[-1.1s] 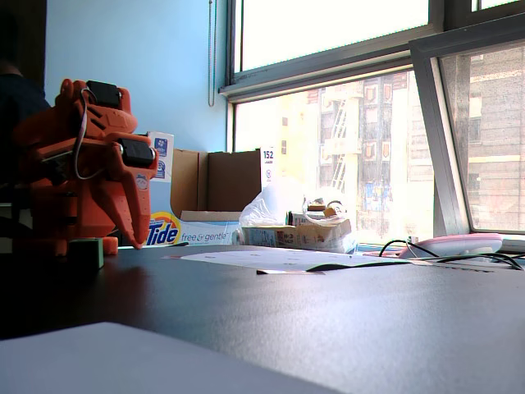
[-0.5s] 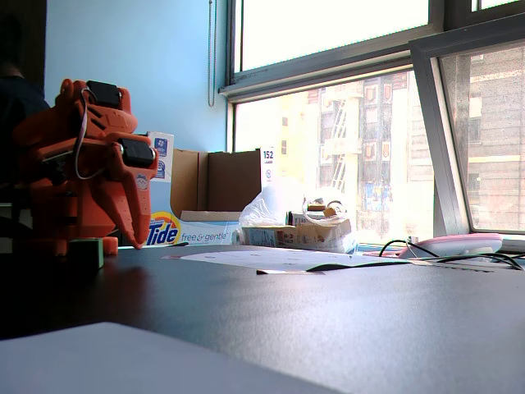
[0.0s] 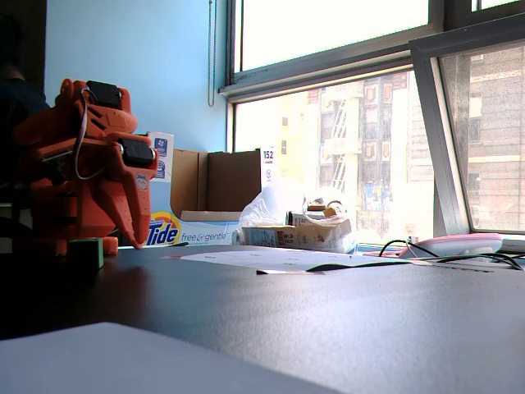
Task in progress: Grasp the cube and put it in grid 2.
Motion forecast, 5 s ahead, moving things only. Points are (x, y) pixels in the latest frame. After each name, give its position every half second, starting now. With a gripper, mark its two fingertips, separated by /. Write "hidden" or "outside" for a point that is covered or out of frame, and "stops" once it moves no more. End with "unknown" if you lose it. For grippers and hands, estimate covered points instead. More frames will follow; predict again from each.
green cube: (85, 254) (85, 254) (85, 254) (85, 254) (85, 254) (85, 254) (87, 247) (89, 235) (91, 223) (189, 102) (295, 121)
orange robot gripper: (138, 249)/(142, 243) (138, 249)/(142, 243) (137, 227)/(144, 216) (136, 205)/(145, 190) (119, 212)/(128, 196) (93, 238)/(102, 223) (88, 241)/(95, 231) (87, 235)/(93, 229) (85, 228)/(90, 226) (177, 102)/(195, 96) (280, 128)/(308, 119)

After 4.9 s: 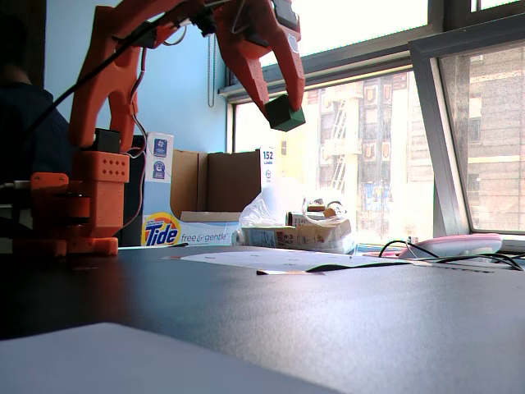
green cube: (285, 113) (338, 154) (332, 221) (332, 243) (329, 252) stops
orange robot gripper: (269, 120)/(297, 110) (323, 160)/(352, 153) (318, 224)/(345, 224) (317, 241)/(345, 245) (314, 240)/(348, 244) (310, 193)/(352, 186) (285, 39)/(322, 2) outside (153, 132)/(175, 90) (141, 225)/(164, 200) (138, 253)/(145, 243)

